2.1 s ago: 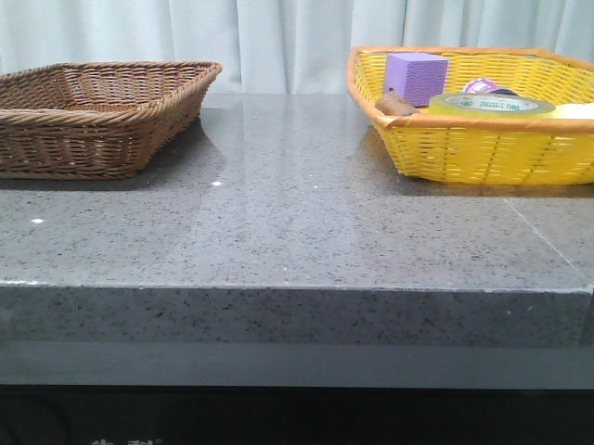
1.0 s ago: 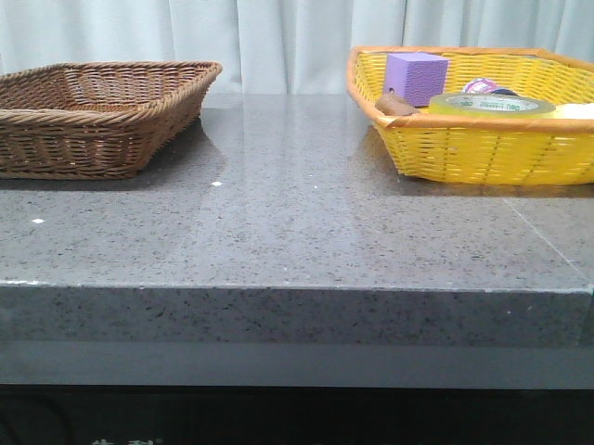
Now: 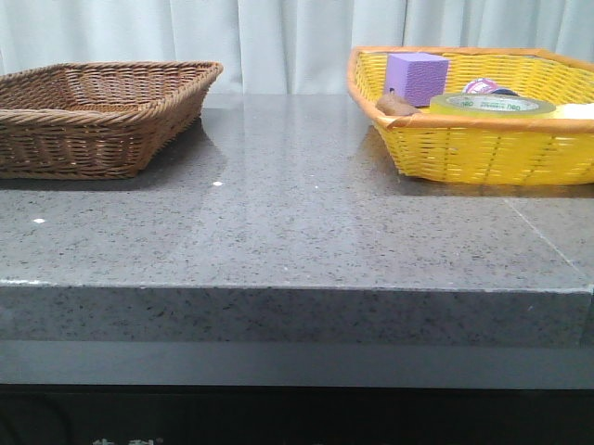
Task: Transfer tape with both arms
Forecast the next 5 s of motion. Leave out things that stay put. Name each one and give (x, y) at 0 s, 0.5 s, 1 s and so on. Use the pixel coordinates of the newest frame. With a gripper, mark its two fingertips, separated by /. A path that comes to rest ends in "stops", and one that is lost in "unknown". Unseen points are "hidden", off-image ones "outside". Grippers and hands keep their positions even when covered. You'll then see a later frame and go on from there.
yellow tape roll: (492, 121) (492, 121) (492, 121) (492, 121) (492, 121) (492, 121) (491, 121) (495, 107) (503, 81) (513, 50) hidden
robot's right gripper: outside outside outside outside (430, 41)/(479, 62) (422, 86)/(469, 105) (431, 103)/(452, 112) (440, 77)/(460, 85) (454, 50)/(475, 57) outside outside

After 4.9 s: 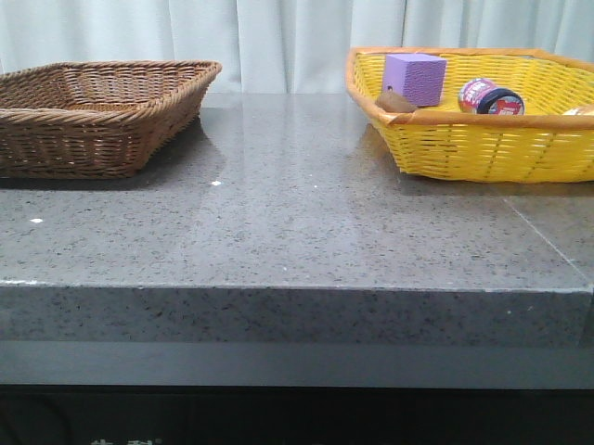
yellow tape roll: hidden (263, 111) (258, 188) (257, 192) (257, 192) (257, 192) (257, 192) (257, 192) (257, 192) (257, 192) (260, 182)
robot's left gripper: outside outside outside outside outside outside outside outside (138, 119)/(216, 108) (180, 171)/(238, 163) (202, 154)/(220, 151)
robot's right gripper: outside (198, 65)/(228, 68) (193, 153)/(225, 150) outside outside outside stops

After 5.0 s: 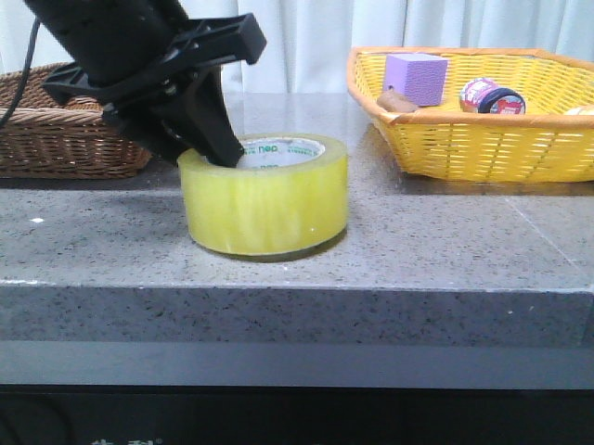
yellow tape roll: (265, 194) (197, 5) (76, 51) (72, 91) (71, 108) stops
robot's left gripper: (202, 158)/(221, 155) outside (19, 26)/(35, 25) (9, 63)/(41, 62) outside outside stops

